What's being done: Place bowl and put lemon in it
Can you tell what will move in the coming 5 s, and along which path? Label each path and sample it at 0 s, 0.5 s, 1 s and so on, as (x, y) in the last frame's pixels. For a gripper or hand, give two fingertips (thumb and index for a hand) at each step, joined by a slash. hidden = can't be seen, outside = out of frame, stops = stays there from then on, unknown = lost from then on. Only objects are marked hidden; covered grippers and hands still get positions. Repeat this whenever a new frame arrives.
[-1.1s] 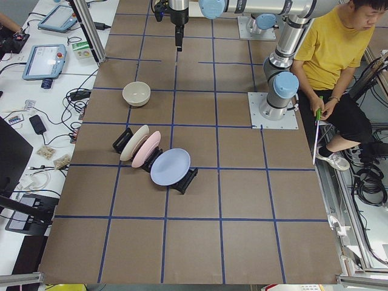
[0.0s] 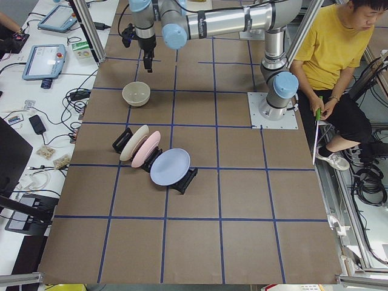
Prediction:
cream bowl: (136, 94) (136, 94) (137, 93) (142, 85) (147, 76) (153, 67) (163, 60) (173, 53) stops
yellow lemon: hidden hidden (166, 3) hidden hidden hidden hidden (175, 2) hidden hidden hidden
right black gripper: (150, 73)/(149, 69) (140, 93)/(140, 88) (131, 111)/(132, 105) (137, 100)/(138, 95) (142, 90)/(144, 86) (148, 80)/(150, 77) (161, 70)/(162, 67) (173, 62)/(173, 59) (171, 64)/(172, 60) (169, 63)/(169, 58) (171, 58)/(172, 54)
human hand on the right: (323, 112)/(322, 119) (323, 112)/(322, 119) (323, 112)/(322, 119) (323, 112)/(322, 119) (323, 112)/(322, 119) (323, 112)/(322, 119) (323, 112)/(322, 119) (332, 98)/(333, 104) outside outside outside

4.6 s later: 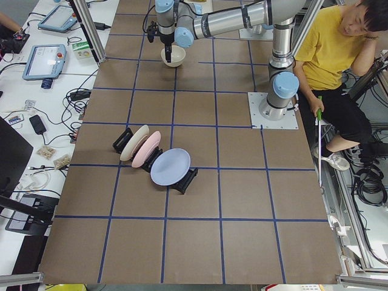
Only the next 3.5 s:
right black gripper: (169, 62)/(169, 58) (172, 58)/(172, 54) (175, 53)/(175, 49) (177, 49)/(177, 46) stops
left black gripper: outside outside outside (174, 57)/(174, 50) (173, 49)/(173, 43) (172, 43)/(172, 38) outside outside

